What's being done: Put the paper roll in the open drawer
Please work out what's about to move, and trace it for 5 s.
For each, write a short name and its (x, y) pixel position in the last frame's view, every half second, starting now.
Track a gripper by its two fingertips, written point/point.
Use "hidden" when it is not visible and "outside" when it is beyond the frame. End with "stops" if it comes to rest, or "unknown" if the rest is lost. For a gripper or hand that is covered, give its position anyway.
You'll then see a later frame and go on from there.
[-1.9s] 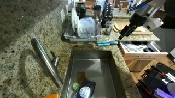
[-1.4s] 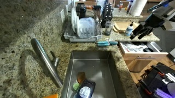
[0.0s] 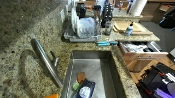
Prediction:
gripper: (170, 30)/(161, 23) outside/(171, 22) outside/(174, 22) outside/(174, 25) outside/(171, 26) (173, 31)/(167, 26) (167, 30)/(162, 25) (165, 30)/(160, 26) (159, 30)/(154, 26) (157, 31)/(152, 28) (154, 34)/(149, 30)

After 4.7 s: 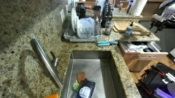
brown paper roll: (141, 33) (141, 33) (141, 34) (141, 34) (141, 34) (150, 32) (153, 35) (151, 39) (149, 42) (148, 44) (145, 49)
gripper: (155, 33)/(150, 29) (153, 35)/(149, 31) (153, 36)/(148, 32) (151, 36)/(148, 34) (150, 34)/(150, 34) (160, 33)/(160, 32) (163, 36)/(163, 36) (157, 37)/(156, 37) (161, 42)/(161, 42) (160, 40)/(157, 39) (163, 40)/(156, 37)

